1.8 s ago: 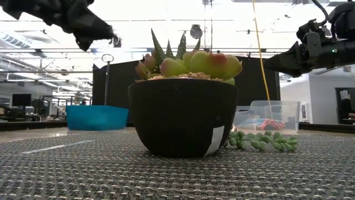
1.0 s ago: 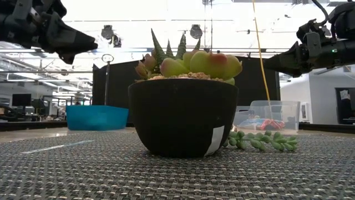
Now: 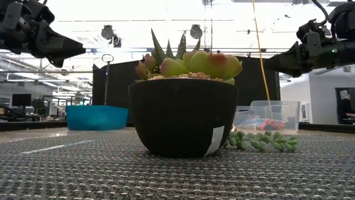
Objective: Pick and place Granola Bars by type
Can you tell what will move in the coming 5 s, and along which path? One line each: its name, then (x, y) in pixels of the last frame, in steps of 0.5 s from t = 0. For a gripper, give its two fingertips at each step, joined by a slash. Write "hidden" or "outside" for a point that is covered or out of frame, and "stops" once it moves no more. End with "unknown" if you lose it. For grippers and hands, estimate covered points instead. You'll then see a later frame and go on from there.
robot's left gripper: (86, 50)/(82, 46) (82, 57)/(78, 54) stops
robot's right gripper: (267, 66)/(267, 69) (267, 66)/(267, 69) (267, 66)/(267, 69) (266, 58)/(266, 60) (266, 50)/(265, 55) (266, 46)/(266, 53) (272, 28)/(265, 40) (277, 18)/(266, 30) (242, 72)/(241, 75) (239, 108)/(240, 108) (233, 114)/(235, 115)

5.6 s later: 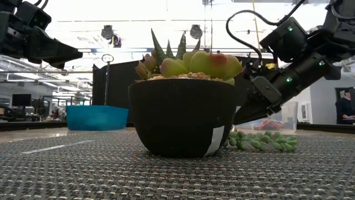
robot's right gripper: (234, 116)/(236, 117) (220, 82)/(220, 85) (231, 94)/(236, 94) (227, 115)/(233, 114) (217, 124)/(223, 123) (218, 106)/(218, 106) (221, 31)/(221, 31) outside (207, 7)/(207, 7) (204, 33)/(204, 33) (196, 76)/(196, 76)

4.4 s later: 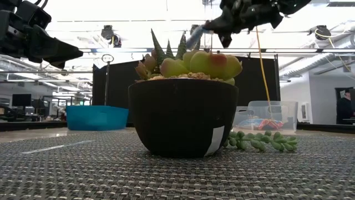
robot's right gripper: (204, 25)/(204, 25) (197, 65)/(197, 65) (193, 92)/(193, 92) (193, 93)/(194, 94) (182, 68)/(183, 74) (209, 87)/(208, 87) (223, 103)/(222, 102) (228, 107)/(227, 108) (228, 120)/(227, 120) (227, 127)/(225, 127) (222, 124)/(222, 124)

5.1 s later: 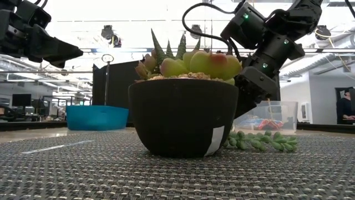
robot's right gripper: (221, 122)/(221, 122) (217, 98)/(217, 98) (220, 84)/(220, 84) (223, 72)/(223, 72) (213, 63)/(213, 63) (213, 62)/(213, 62) (205, 59)/(205, 59) (208, 75)/(208, 75) (205, 87)/(205, 87) (205, 88)/(205, 88) (205, 94)/(205, 94)

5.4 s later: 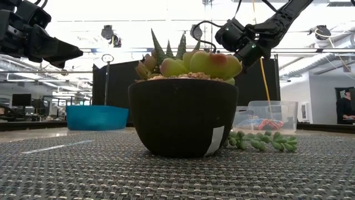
robot's right gripper: (204, 95)/(204, 95) (203, 95)/(203, 95) (200, 91)/(200, 91) (198, 90)/(201, 91) (189, 67)/(188, 71) (227, 105)/(225, 107) (232, 113)/(229, 115) (231, 120)/(227, 123) (226, 131)/(223, 131) (228, 135)/(227, 135) (226, 108)/(226, 108)

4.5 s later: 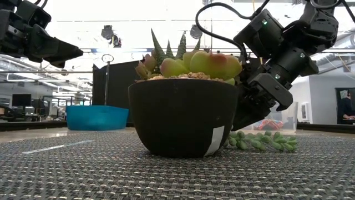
green-and-white granola bar: hidden hidden hidden (194, 48) (190, 37) hidden hidden hidden hidden hidden hidden
robot's right gripper: (228, 135)/(227, 135) (226, 108)/(226, 108) (224, 71)/(224, 71) (217, 54)/(217, 54) (207, 41)/(207, 41) (202, 73)/(202, 73) (205, 99)/(205, 99) (205, 100)/(205, 100) (204, 100)/(204, 100) (199, 96)/(201, 96) (187, 60)/(186, 63)

